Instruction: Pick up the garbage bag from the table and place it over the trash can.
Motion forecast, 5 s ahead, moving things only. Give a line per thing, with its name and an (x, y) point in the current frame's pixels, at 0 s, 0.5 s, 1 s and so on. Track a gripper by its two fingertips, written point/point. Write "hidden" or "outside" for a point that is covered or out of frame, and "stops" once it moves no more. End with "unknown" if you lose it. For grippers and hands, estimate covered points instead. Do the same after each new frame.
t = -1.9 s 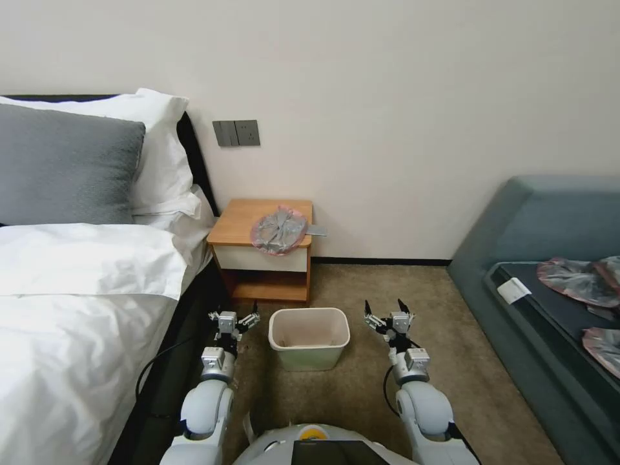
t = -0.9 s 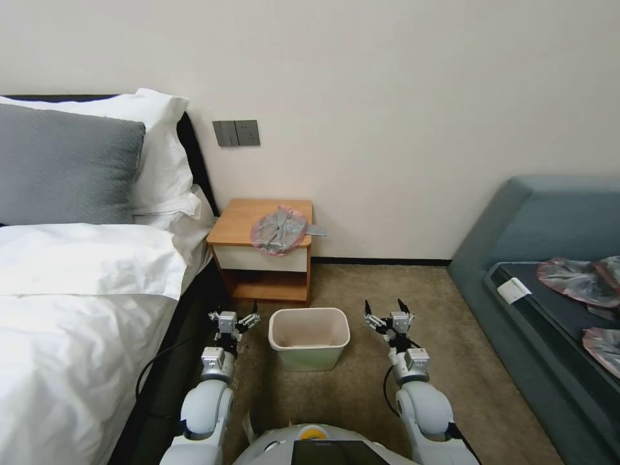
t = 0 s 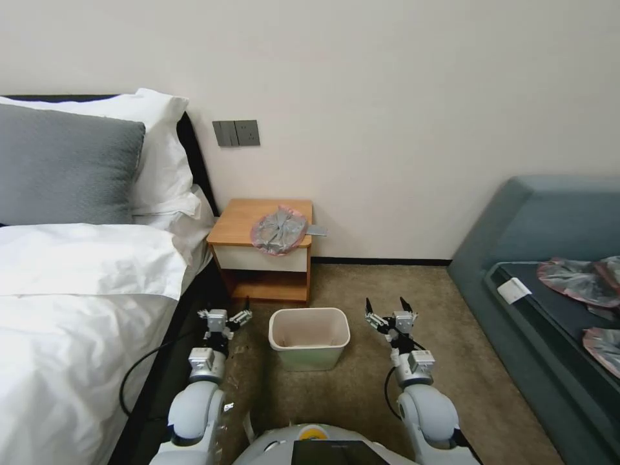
robot's left gripper: (216, 296)/(249, 297) (172, 280)/(215, 278) (159, 282)/(205, 281) (166, 281)/(212, 280) (164, 276)/(210, 277) (158, 278)/(206, 277) (152, 277)/(201, 275) (149, 278)/(198, 276) stops
robot's right gripper: (400, 299)/(367, 300) (419, 291)/(379, 289) (415, 290)/(377, 285) (395, 281)/(367, 272) (383, 270)/(360, 260) (365, 255)/(347, 243) (333, 248)/(323, 231) (330, 238)/(324, 218) (321, 236)/(318, 216) (318, 232)/(317, 220) (318, 226)/(317, 225)

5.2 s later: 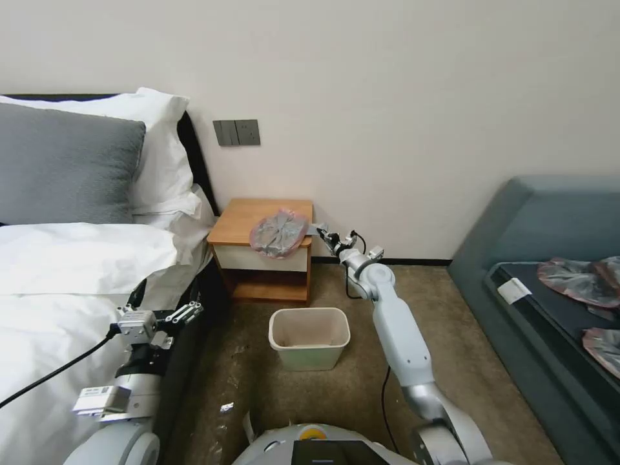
gray garbage bag with red rim: (280, 233) (273, 261) (279, 298) (282, 321) (279, 329) stops
robot's left gripper: (146, 281)/(197, 279) (150, 278)/(200, 278) (156, 277)/(205, 276) (158, 278)/(206, 277) (155, 276)/(204, 275) (157, 276)/(205, 275) (178, 282)/(221, 283) (219, 302)/(253, 304) (241, 316)/(267, 319) (247, 321)/(268, 322) (252, 321)/(268, 322)
robot's right gripper: (317, 229)/(317, 229) (314, 254)/(314, 254) (312, 293)/(312, 293) (312, 306)/(312, 306) (321, 316)/(316, 311) (336, 322)/(322, 308) (345, 319)/(329, 303) (353, 316)/(337, 298) (357, 317)/(341, 299) (356, 319)/(340, 301) (355, 322)/(339, 304)

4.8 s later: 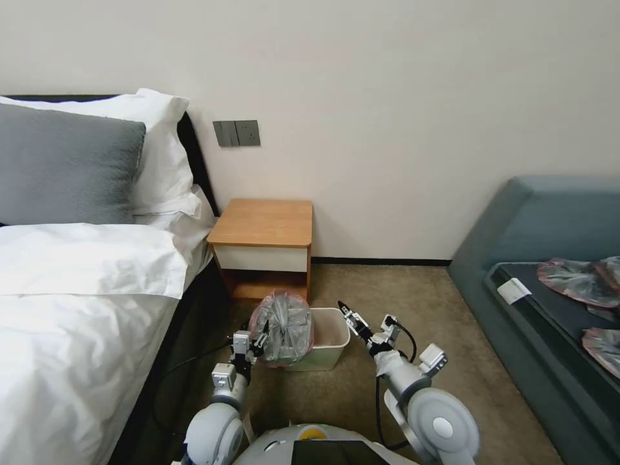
gray garbage bag with red rim: (282, 328) (282, 328) (282, 328) (285, 328) (287, 328) (288, 326) (288, 324) (288, 319) (287, 314) (281, 310) (276, 306)
pale green trash can: (309, 338) (309, 338) (309, 338) (309, 338) (309, 338) (309, 338) (309, 336) (310, 330) (310, 324) (306, 320) (301, 316)
robot's left gripper: (250, 321)/(268, 321) (253, 322)/(268, 322) (258, 320)/(273, 320) (263, 320)/(278, 320) (266, 323)/(280, 323) (268, 321)/(281, 321) (271, 320)/(279, 320) (270, 308)/(273, 308) (269, 303)/(272, 303) (262, 294)/(265, 295) (257, 293)/(260, 294)
robot's right gripper: (356, 320)/(340, 302) (354, 323)/(337, 305) (355, 324)/(338, 306) (358, 324)/(341, 305) (359, 325)/(342, 306) (359, 326)/(342, 308) (361, 325)/(344, 306) (358, 311)/(340, 295) (339, 307)/(314, 303) (329, 294)/(302, 300) (317, 283)/(293, 292)

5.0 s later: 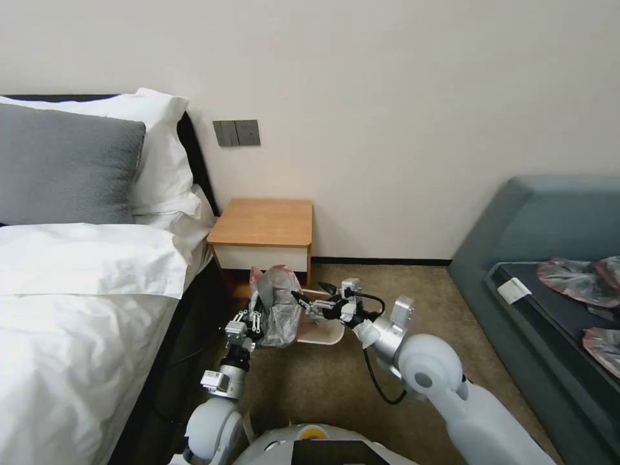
gray garbage bag with red rim: (276, 306) (274, 304) (274, 305) (274, 305) (280, 300) (284, 290) (287, 289) stops
pale green trash can: (301, 316) (299, 314) (299, 316) (299, 316) (296, 311) (292, 303) (290, 299) (288, 295) (286, 291) stops
robot's left gripper: (257, 293)/(260, 294) (255, 292)/(258, 292) (255, 293)/(258, 293) (255, 294)/(258, 295) (252, 296)/(256, 296) (248, 292)/(251, 292) (246, 288)/(249, 288) (243, 285)/(246, 284) (239, 280)/(241, 279) stops
robot's right gripper: (317, 283)/(293, 292) (309, 284)/(285, 298) (295, 287)/(284, 293) (290, 288)/(290, 288) (306, 275)/(306, 275) (327, 269)/(327, 269) (340, 271)/(340, 271) (343, 275)/(343, 275) (338, 287)/(338, 287) (340, 288)/(340, 288) (348, 287)/(339, 288)

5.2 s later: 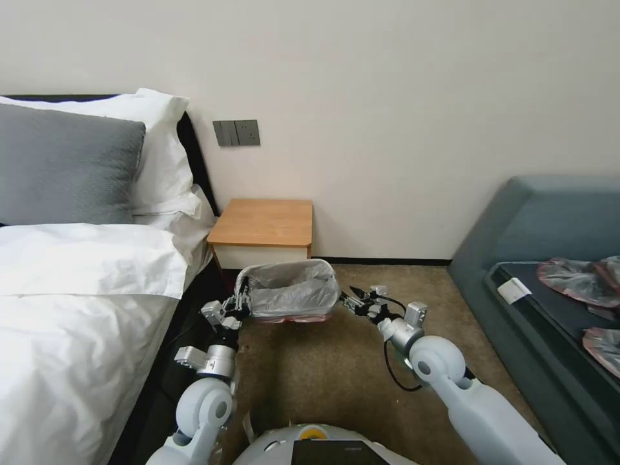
gray garbage bag with red rim: (288, 292) (289, 294) (285, 292) (281, 291) (283, 297) (284, 301) (282, 301) (277, 296) (272, 294) stops
pale green trash can: (287, 291) (289, 293) (285, 291) (281, 290) (283, 297) (284, 301) (282, 301) (277, 296) (272, 294) stops
robot's left gripper: (243, 278)/(246, 278) (245, 279)/(248, 278) (244, 280)/(246, 279) (239, 278)/(242, 277) (243, 278)/(245, 278) (247, 279)/(250, 279) (244, 279)/(246, 279) (236, 277)/(239, 276) (230, 273)/(233, 273) (234, 269)/(237, 269) (232, 264)/(235, 264)
robot's right gripper: (350, 288)/(337, 290) (359, 286)/(336, 290) (363, 286)/(339, 290) (365, 287)/(340, 292) (340, 245)/(315, 265) (282, 278)/(276, 291) (254, 282)/(254, 282) (244, 285)/(244, 286) (251, 283)/(251, 283) (257, 285)/(257, 286) (260, 288)/(260, 288)

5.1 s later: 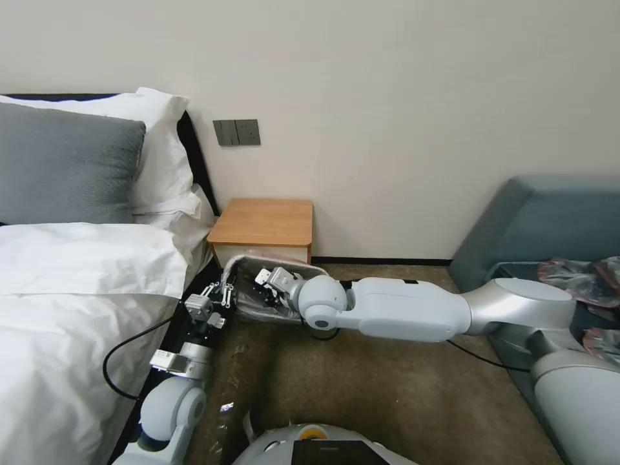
gray garbage bag with red rim: (274, 290) (274, 292) (275, 294) (275, 295) (270, 299) (274, 310) (292, 323) (293, 331) (294, 338) stops
pale green trash can: (274, 290) (274, 292) (275, 294) (275, 295) (270, 299) (274, 310) (293, 324) (294, 332) (295, 339) (294, 341) (293, 344)
robot's left gripper: (232, 263)/(235, 264) (237, 264)/(240, 264) (237, 264)/(240, 264) (235, 270)/(238, 271) (229, 278)/(232, 277) (235, 292)/(237, 292) (253, 303)/(256, 303) (254, 312)/(257, 312) (258, 321)/(260, 320) (259, 326)/(270, 325) (243, 329)/(271, 326)
robot's right gripper: (261, 288)/(261, 288) (268, 286)/(268, 286) (272, 287)/(272, 287) (266, 288)/(266, 289) (259, 286)/(259, 286) (302, 268)/(299, 271) (359, 266)/(338, 278) (394, 291)/(356, 300) (403, 287)/(362, 294) stops

